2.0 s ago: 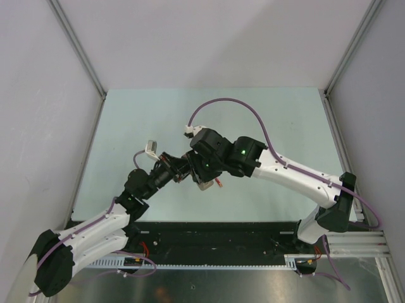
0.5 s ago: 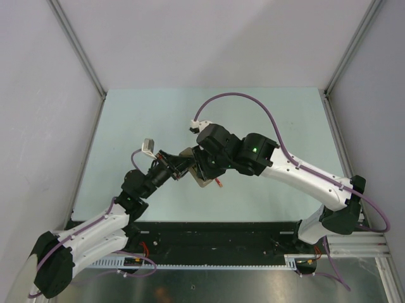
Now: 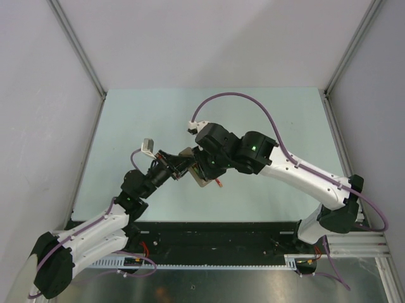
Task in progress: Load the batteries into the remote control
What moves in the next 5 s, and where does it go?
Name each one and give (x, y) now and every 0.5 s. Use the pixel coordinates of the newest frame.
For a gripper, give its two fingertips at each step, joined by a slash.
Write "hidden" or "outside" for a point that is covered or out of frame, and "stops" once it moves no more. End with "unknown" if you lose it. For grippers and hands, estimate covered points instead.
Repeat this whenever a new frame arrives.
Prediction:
green battery: hidden hidden (201, 170) (201, 173) (199, 174) (198, 173) (198, 171) (197, 170) (195, 170) (194, 171) (197, 178)
robot's right gripper: (201, 175)/(205, 172) (203, 176)/(205, 175) (206, 175)/(206, 175) (207, 178)/(207, 178) (204, 180)/(204, 180) (201, 177)/(201, 177) (201, 175)/(201, 175) (200, 175)/(200, 175) (196, 175)/(196, 175) (195, 175)/(195, 175) (190, 174)/(194, 173)

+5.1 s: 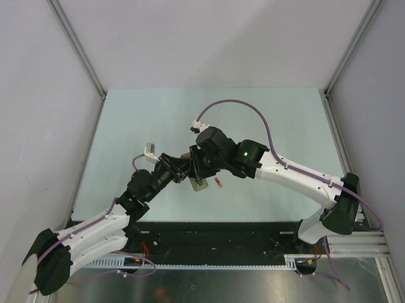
green battery: (199, 181) (200, 179) (201, 178) (199, 179) (201, 179) (204, 177) hidden hidden (231, 172) stops
robot's right gripper: (190, 174)/(194, 173) (188, 173)/(196, 171) (188, 169)/(198, 166) (207, 152)/(218, 150) (205, 164)/(216, 162) (201, 174)/(210, 170) (202, 176)/(206, 175) (218, 161)/(218, 161) (232, 170)/(232, 170) (231, 172)/(234, 171) (227, 165)/(238, 163)

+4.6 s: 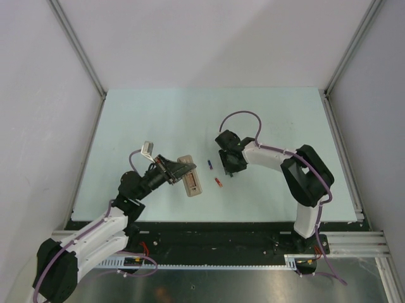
beige remote control: (189, 175) (190, 177) (191, 166) (192, 167) (194, 168) (199, 169) (203, 170) (203, 171) (202, 171) (198, 175) (194, 179)
robot's left gripper: (194, 165)/(195, 164) (195, 165)/(195, 165) (197, 154)/(197, 154) (197, 155)/(198, 155) (202, 156)/(203, 156) (206, 160)/(206, 161) (206, 159)/(207, 160) (206, 159)/(207, 159) (204, 159)/(205, 158) (197, 166)/(197, 165) (195, 167)/(195, 167)
robot's right gripper: (229, 173)/(236, 171) (226, 156)/(237, 154) (205, 175)/(218, 172) (194, 176)/(197, 175) (199, 177)/(200, 176) (206, 177)/(207, 176) (207, 179)/(209, 178) (206, 180)/(208, 178) (215, 161)/(226, 156) (230, 171)/(240, 168) (228, 178)/(238, 176)

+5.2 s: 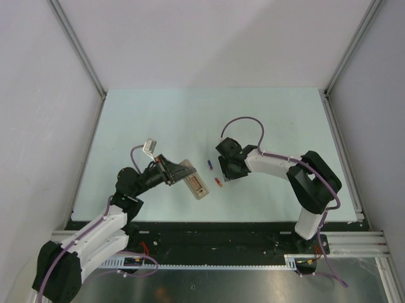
beige remote control: (194, 179) (194, 180) (194, 180) (194, 180) (194, 180) (194, 168) (196, 159) (200, 164) (202, 170) stops
green battery: hidden hidden hidden hidden hidden (233, 158) (231, 168) (215, 178) (202, 175) stops
robot's left gripper: (195, 168)/(195, 168) (194, 168)/(195, 168) (194, 168)/(195, 168) (194, 169)/(195, 168) (194, 169)/(195, 168) (194, 159)/(195, 158) (195, 147)/(195, 146) (202, 154)/(203, 154) (204, 159)/(205, 159) stops
robot's right gripper: (228, 179)/(237, 176) (229, 176)/(235, 174) (229, 175)/(234, 174) (229, 176)/(233, 175) (231, 176)/(231, 176) (233, 165)/(233, 165) (238, 171)/(238, 171) (216, 187)/(216, 187) (207, 178)/(207, 178) (207, 179)/(207, 179) (209, 182)/(209, 182)

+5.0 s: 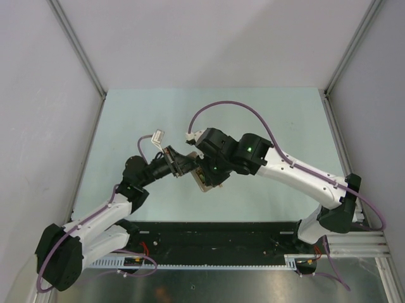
beige remote control: (200, 172) (200, 172) (200, 171) (198, 170) (197, 169) (196, 168) (197, 171) (197, 171) (197, 171) (196, 169) (187, 159)
green battery: (202, 177) (201, 175) (199, 174) (198, 172) (197, 170) (196, 170) (197, 172) (197, 174) (194, 188) (189, 217) (184, 225)
robot's left gripper: (202, 161)/(203, 161) (202, 161)/(202, 161) (202, 161)/(203, 160) (202, 162)/(203, 161) (199, 157)/(200, 155) (197, 155)/(198, 153) (198, 159)/(199, 157) (199, 159)/(200, 157) (199, 158)/(200, 157) (198, 156)/(198, 155) (185, 145)/(186, 143)
robot's right gripper: (208, 182)/(208, 182) (205, 181)/(205, 181) (204, 179)/(204, 179) (204, 180)/(204, 180) (201, 176)/(201, 176) (199, 174)/(199, 174) (197, 179)/(198, 179) (196, 181)/(199, 179) (192, 182)/(197, 180) (192, 180)/(197, 177) (198, 173)/(205, 169)

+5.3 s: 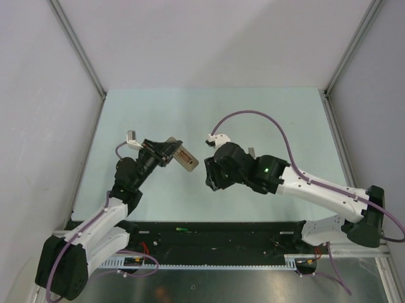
beige remote control: (182, 154) (182, 164) (182, 171) (183, 174) (184, 176) (186, 178) stops
red battery: hidden (218, 182) hidden hidden hidden hidden hidden hidden (225, 175) (225, 175) hidden
robot's left gripper: (180, 143)/(180, 140) (180, 153)/(180, 151) (183, 160)/(185, 159) (184, 162)/(185, 161) (185, 163)/(186, 162) (188, 166)/(189, 165) stops
robot's right gripper: (207, 182)/(215, 178) (216, 183)/(223, 181) (220, 178)/(228, 175) (218, 184)/(225, 181) (222, 182)/(222, 182) (229, 179)/(229, 179) (225, 172)/(225, 172) (225, 178)/(227, 175) (223, 173)/(231, 163) (217, 160)/(237, 163) (218, 170)/(235, 179)

